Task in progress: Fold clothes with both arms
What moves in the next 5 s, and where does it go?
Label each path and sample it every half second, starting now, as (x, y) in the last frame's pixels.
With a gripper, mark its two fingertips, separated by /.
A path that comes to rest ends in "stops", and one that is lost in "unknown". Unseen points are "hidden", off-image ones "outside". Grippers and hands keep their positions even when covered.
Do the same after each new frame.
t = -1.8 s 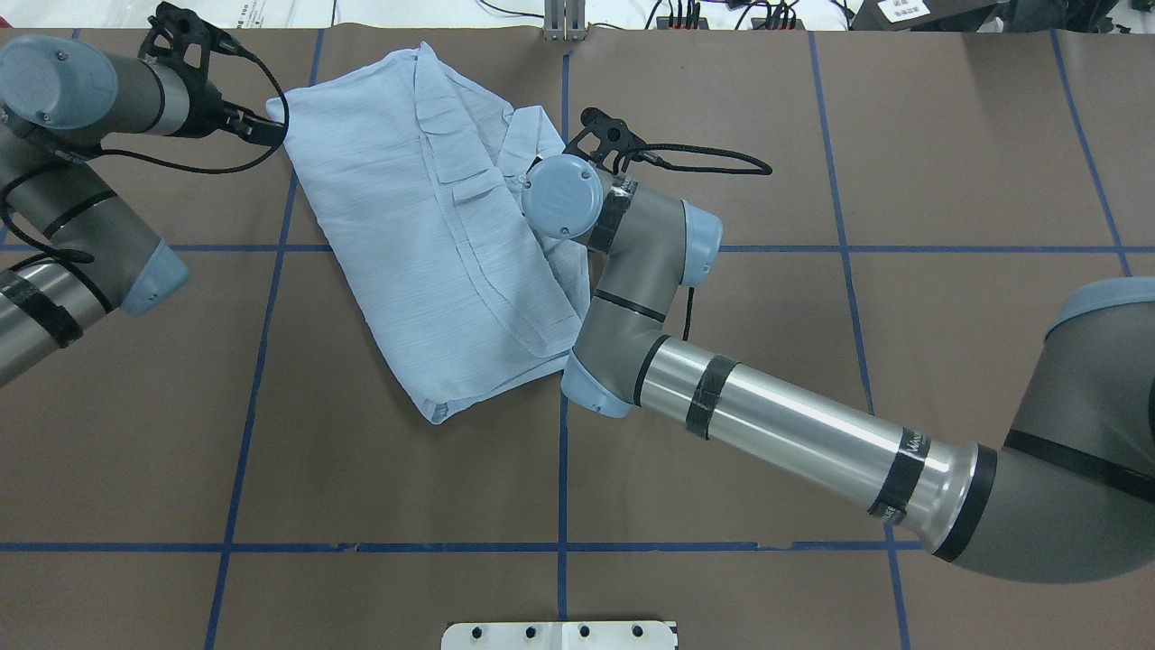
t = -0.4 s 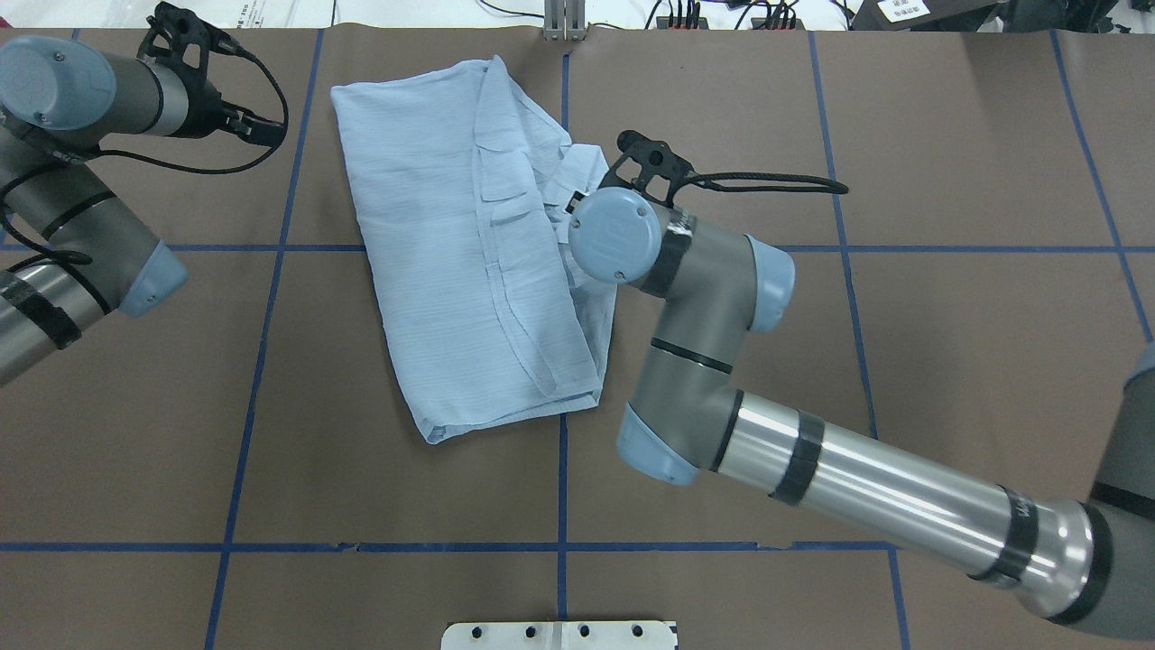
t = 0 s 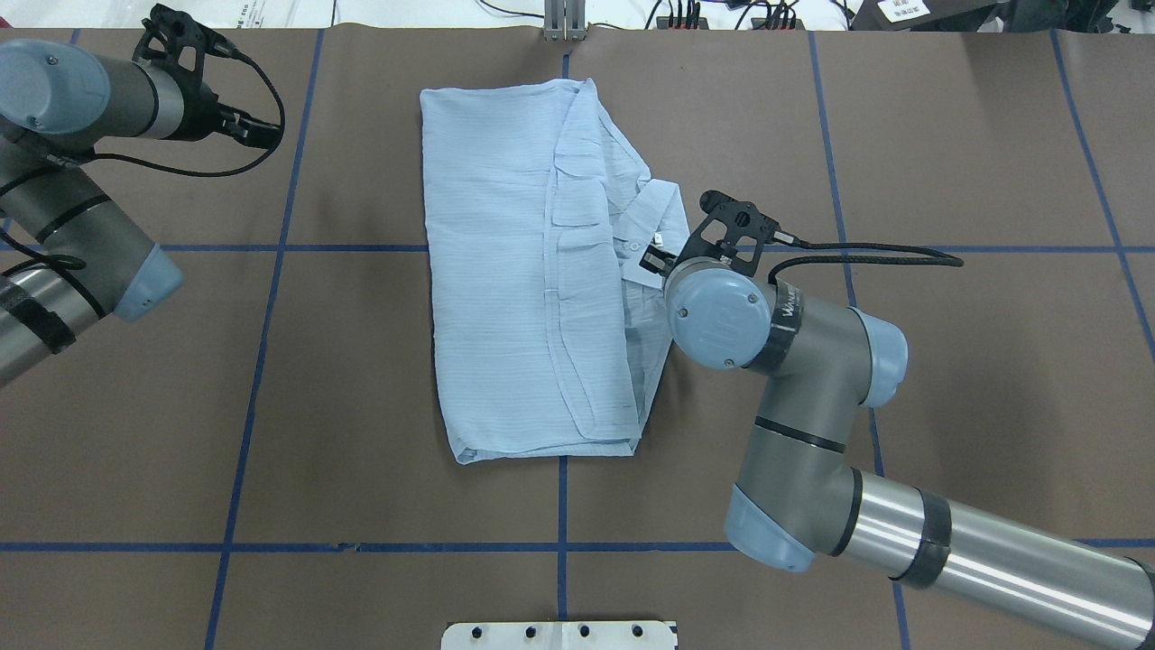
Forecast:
light blue shirt: (541, 271) (563, 276) (565, 276) (565, 276) (565, 276) (565, 276) (565, 276) (565, 276) (566, 276) (568, 277) (577, 282)
robot's right gripper: (685, 270)/(688, 271) (699, 272)/(721, 281) (659, 270)/(731, 285) (592, 282)/(661, 286) (550, 293)/(612, 289) (554, 304)/(614, 297) (561, 306)/(620, 299) (566, 307)/(625, 299) (587, 310)/(644, 299) (669, 296)/(730, 275) (793, 287)/(860, 262)

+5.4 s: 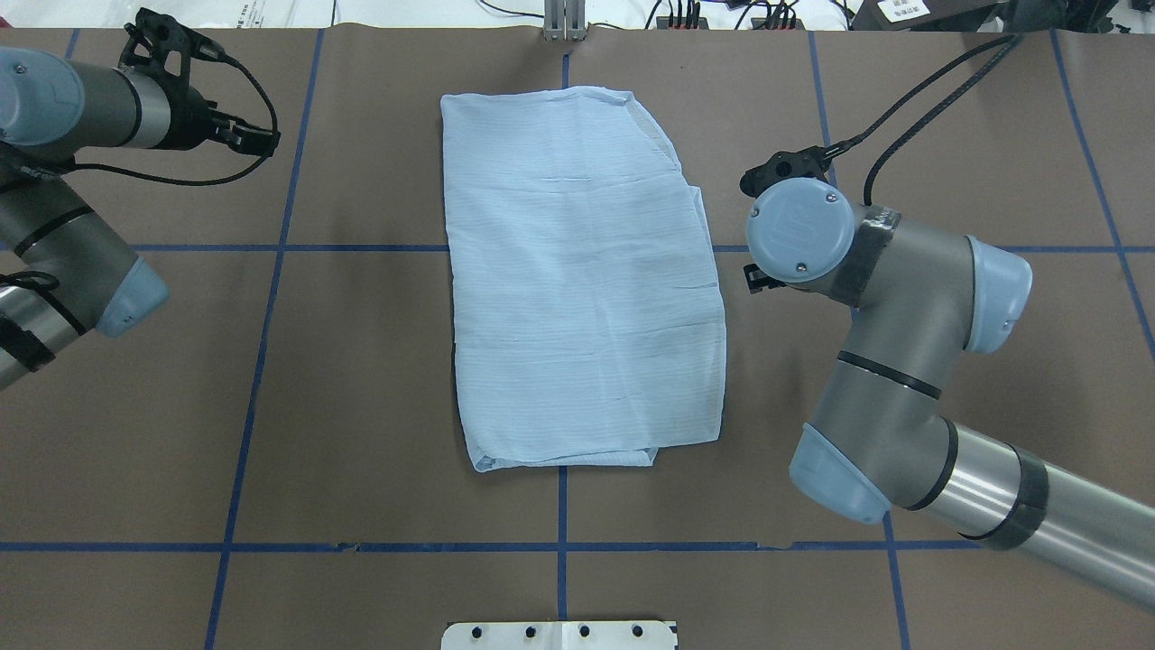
robot's left gripper: (221, 113)/(279, 142) (269, 180)/(321, 202) (365, 328)/(423, 336) (444, 421)/(509, 420) (461, 443)/(508, 441) (485, 439)/(487, 439) stops
robot's right gripper: (779, 280)/(851, 258) (755, 286)/(829, 276) (763, 292)/(834, 293) (762, 294)/(833, 296) (760, 298)/(831, 299) (742, 303)/(812, 312) (667, 352)/(730, 387) (638, 408)/(681, 448) (630, 424)/(669, 464) (623, 433)/(660, 474) (620, 432)/(646, 463)

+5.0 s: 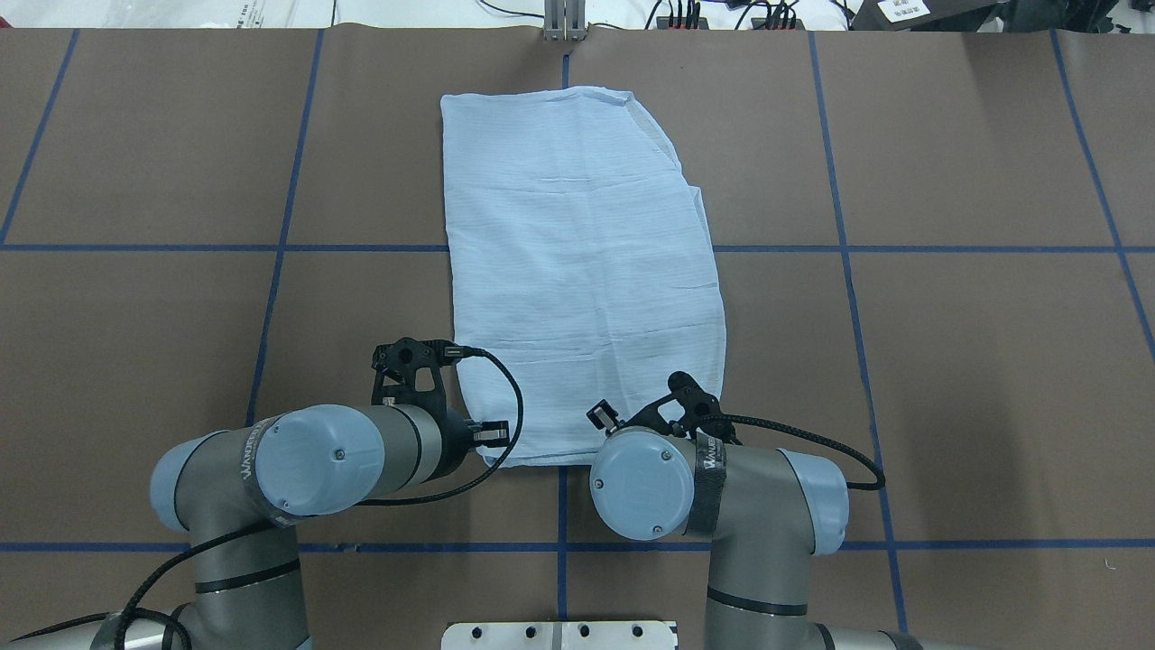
light blue shirt: (577, 282) (577, 282) (581, 291) (584, 322) (583, 343) (581, 325) (578, 308) (576, 293) stops
robot's left gripper: (487, 431)/(488, 430) (487, 431)/(489, 431) (492, 430)/(493, 430) (478, 445)/(479, 445) (451, 468)/(453, 468) (449, 413)/(451, 413) (445, 291)/(446, 291) (459, 212)/(460, 212) (468, 187)/(470, 187) (470, 191)/(471, 191) (465, 184)/(493, 187)
robot's right gripper: (620, 432)/(647, 464) (630, 439)/(634, 444) (635, 437)/(636, 438) (656, 472)/(657, 474) (651, 473)/(652, 474) (633, 360)/(635, 361) (631, 252)/(632, 253) (607, 227)/(608, 228) (605, 213)/(606, 214) (605, 209)/(606, 210) (589, 184)/(617, 201)

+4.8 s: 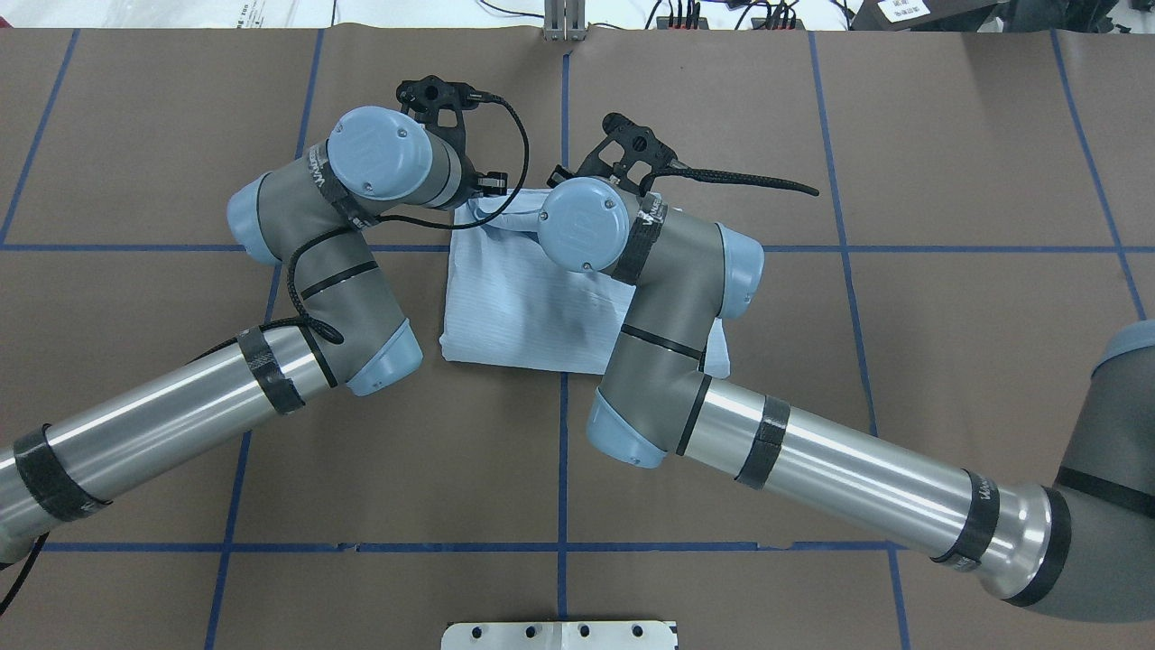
robot's left gripper: (471, 188)/(480, 188) (449, 187)/(508, 194) (439, 212)/(498, 223) (439, 217)/(497, 232) (438, 214)/(495, 232) (442, 203)/(501, 211) (418, 163)/(477, 155) (426, 147)/(486, 140) (416, 164)/(478, 164) stops
robot's right gripper: (594, 194)/(612, 206) (581, 163)/(635, 193) (609, 170)/(671, 197) (614, 173)/(677, 199) (615, 174)/(677, 200) (618, 178)/(680, 204) (623, 185)/(684, 210) (621, 201)/(682, 226) (641, 296)/(702, 320) (657, 345)/(718, 367) (650, 345)/(712, 368)

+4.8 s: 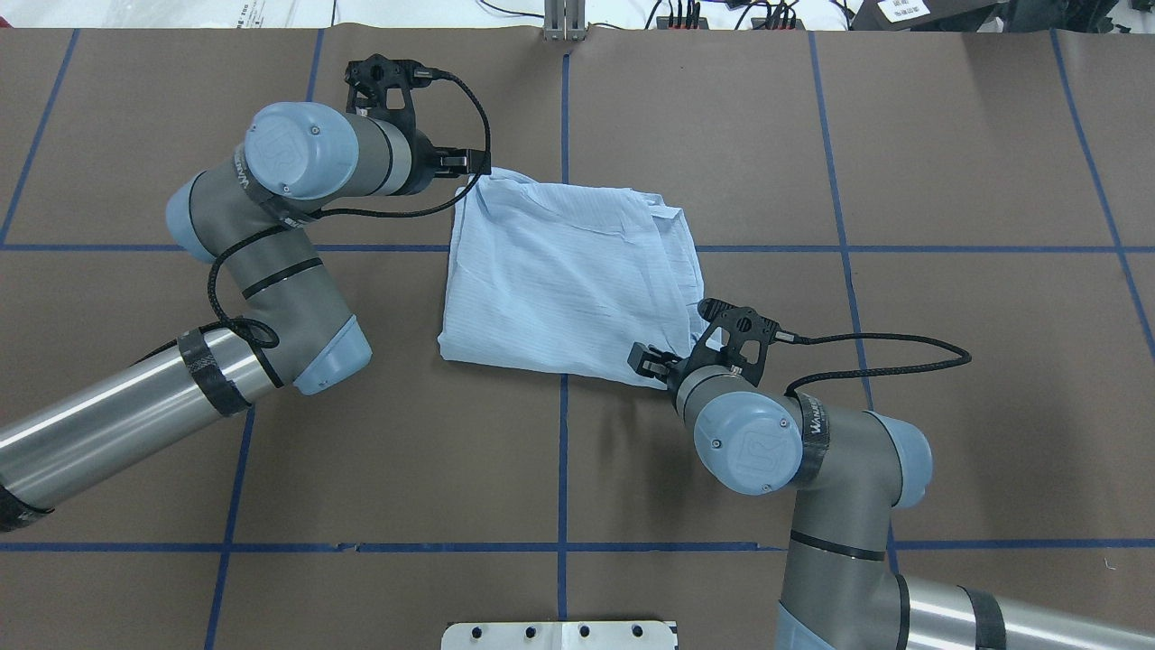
robot's left gripper: (420, 164)/(482, 165) (411, 169)/(473, 173) (308, 184)/(376, 209) (89, 159)/(161, 199) outside outside outside stops
robot's right gripper: (651, 352)/(712, 375) (675, 305)/(740, 324) (799, 222)/(875, 227) (1067, 188)/(1147, 168) outside outside outside outside outside outside outside

